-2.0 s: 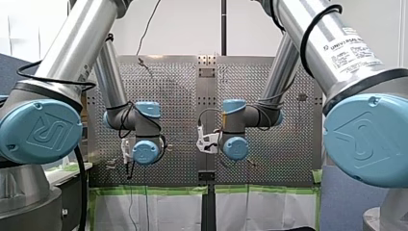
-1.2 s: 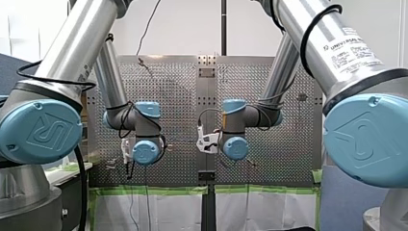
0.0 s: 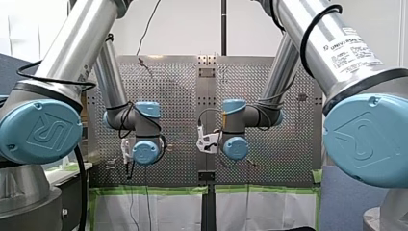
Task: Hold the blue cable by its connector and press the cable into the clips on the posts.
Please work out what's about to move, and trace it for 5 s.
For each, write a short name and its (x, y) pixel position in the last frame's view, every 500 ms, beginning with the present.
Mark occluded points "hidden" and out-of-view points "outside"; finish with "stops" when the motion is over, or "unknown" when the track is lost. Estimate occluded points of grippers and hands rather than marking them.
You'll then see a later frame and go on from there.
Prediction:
blue cable: (147, 165) (145, 168) (145, 169) (143, 171) (144, 167) (145, 158) (143, 150) (141, 140) (141, 133) (132, 126) (122, 121)
robot's left gripper: (160, 141) (159, 149) (159, 149) (159, 149) (159, 141) (158, 131) (159, 112) (154, 103) (151, 99) (141, 85) (131, 76)
robot's right gripper: (217, 137) (217, 137) (215, 138) (211, 152) (212, 165) (206, 149) (202, 125) (200, 91) (199, 64) (199, 63) (197, 66)

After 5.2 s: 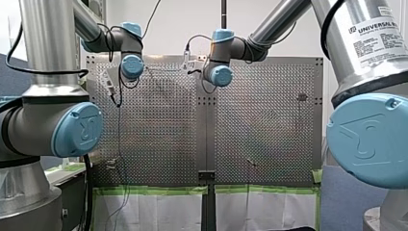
blue cable: (120, 120) (120, 115) (110, 114) (112, 115) (114, 114) (116, 115) stops
robot's left gripper: (130, 75) (129, 65) (122, 62) (122, 64) (126, 61) (128, 65) (131, 66) (130, 66) (130, 69) (130, 70) (127, 73)
robot's right gripper: (195, 68) (192, 60) (192, 60) (193, 59) (194, 59) (197, 58) (202, 60) (200, 71) (202, 69) (202, 63) (202, 64)

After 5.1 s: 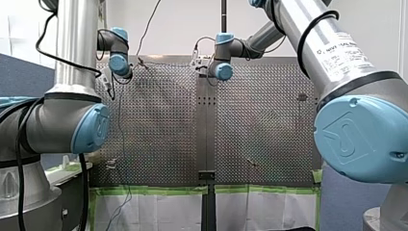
robot's left gripper: (128, 74) (128, 77) (130, 72) (133, 61) (138, 60) (139, 60) (140, 59) (139, 59) (134, 59) (135, 59) (148, 53)

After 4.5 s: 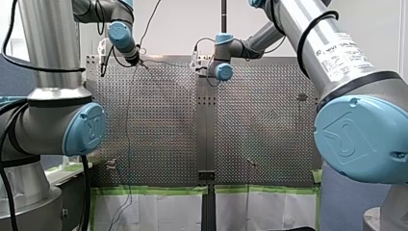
blue cable: (127, 116) (127, 116) (127, 116) (127, 116) (127, 116) (127, 116) (127, 114) (126, 109) (126, 105) (126, 98) (131, 95)
robot's left gripper: (135, 59) (148, 53) (153, 62) (155, 61) (157, 62) (157, 62) (157, 62) (159, 68) (168, 88) (180, 109) (191, 122)
robot's right gripper: (202, 66) (201, 66) (202, 66) (202, 66) (202, 67) (202, 67) (202, 67) (202, 73) (207, 83) (215, 92) (222, 103)

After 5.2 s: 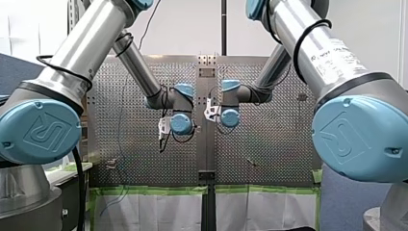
blue cable: (134, 94) (140, 98) (145, 104) (149, 109) (154, 113) (159, 114) (164, 116) (168, 117) (171, 119) (174, 119) (177, 117)
robot's left gripper: (190, 128) (187, 136) (187, 144) (189, 155) (202, 158) (210, 162) (219, 167) (227, 169) (236, 174) (238, 175) (239, 164)
robot's right gripper: (225, 112) (228, 138) (235, 167) (246, 177) (259, 181) (267, 172) (278, 164) (289, 165) (289, 167) (292, 170) (295, 166)

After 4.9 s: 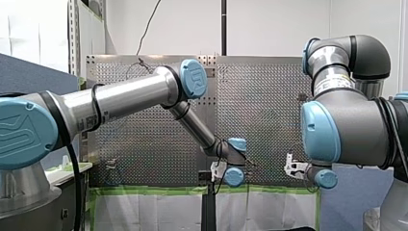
robot's left gripper: (239, 166) (238, 161) (237, 163) (236, 161) (234, 164) (232, 162) (230, 160) (229, 161) (237, 169) (250, 165) (253, 166)
robot's right gripper: (295, 166) (293, 165) (292, 163) (290, 160) (289, 160) (290, 154) (290, 152) (289, 152) stops

